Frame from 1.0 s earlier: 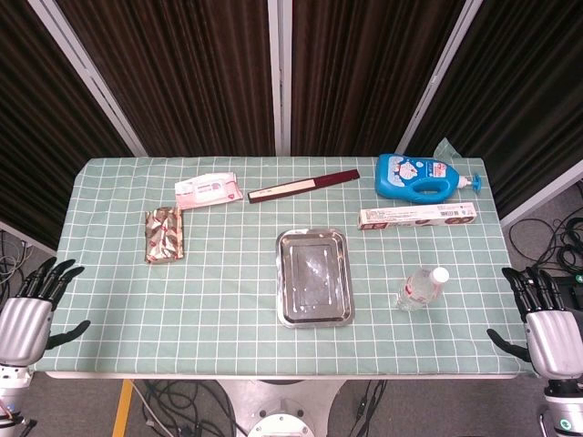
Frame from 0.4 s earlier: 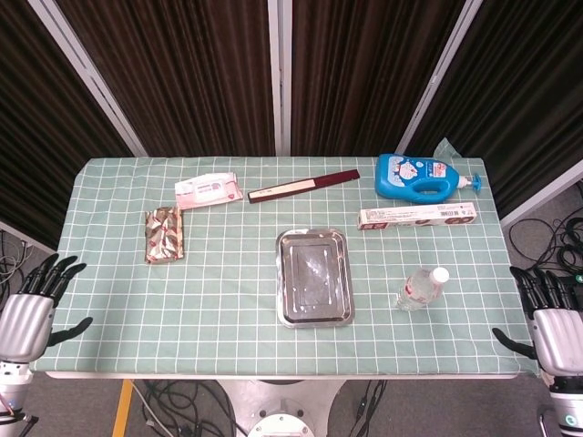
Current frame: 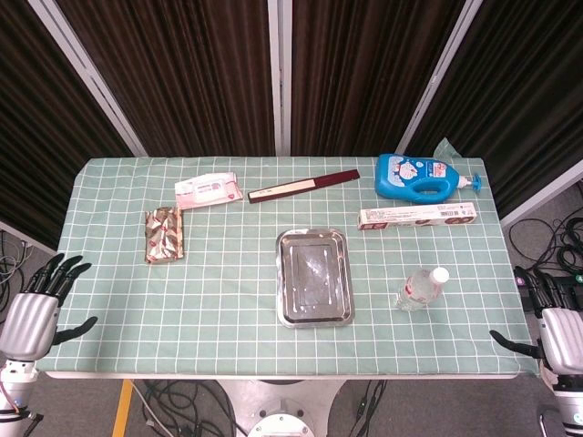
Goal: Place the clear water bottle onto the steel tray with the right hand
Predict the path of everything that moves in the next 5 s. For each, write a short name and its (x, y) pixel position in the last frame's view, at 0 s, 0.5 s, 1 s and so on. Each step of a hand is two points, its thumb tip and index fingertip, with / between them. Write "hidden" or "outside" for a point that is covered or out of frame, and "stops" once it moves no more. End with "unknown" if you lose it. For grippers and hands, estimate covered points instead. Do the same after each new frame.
clear water bottle: (421, 289) (421, 289) (421, 289) (421, 289) (418, 288) (416, 289) (412, 284) (399, 270) (384, 259) (370, 263) (362, 263)
left hand: (97, 318)/(90, 264) (93, 318)/(87, 264) (90, 316)/(86, 263) stops
right hand: (491, 331)/(516, 268) (473, 322)/(488, 266) (444, 315)/(450, 265) (420, 310)/(422, 263) (405, 305)/(405, 266) (403, 294)/(402, 276) (398, 289)/(397, 272) (383, 276)/(383, 258) (366, 264)/(368, 247) (354, 269)/(354, 251) (346, 271)/(346, 251)

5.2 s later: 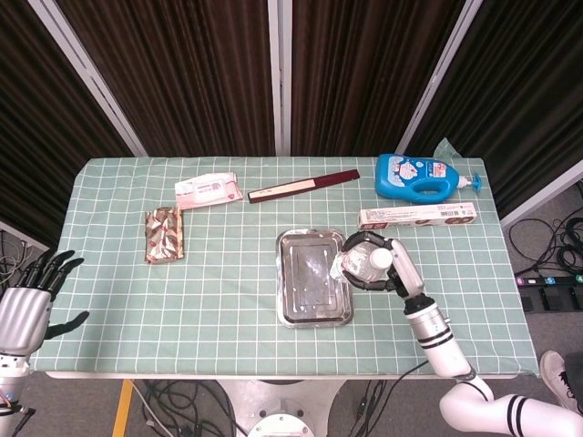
clear water bottle: (361, 262) (376, 262) (359, 257) (327, 256) (337, 256) (350, 256) (333, 259) (325, 263) stops
left hand: (87, 313)/(83, 259) (84, 314)/(78, 260) (81, 314)/(74, 260) (84, 316)/(77, 262) (95, 318)/(90, 265) (96, 320)/(93, 266) (89, 320)/(85, 266) (86, 319)/(81, 265) (88, 319)/(84, 265) (93, 320)/(89, 267) (94, 319)/(92, 266)
right hand: (344, 272)/(343, 249) (360, 269)/(361, 251) (343, 264)/(344, 245) (312, 264)/(312, 244) (321, 264)/(320, 245) (334, 263)/(335, 245) (318, 265)/(318, 247) (310, 268)/(310, 250) (308, 280)/(306, 243) (320, 287)/(319, 230) (379, 290)/(375, 227)

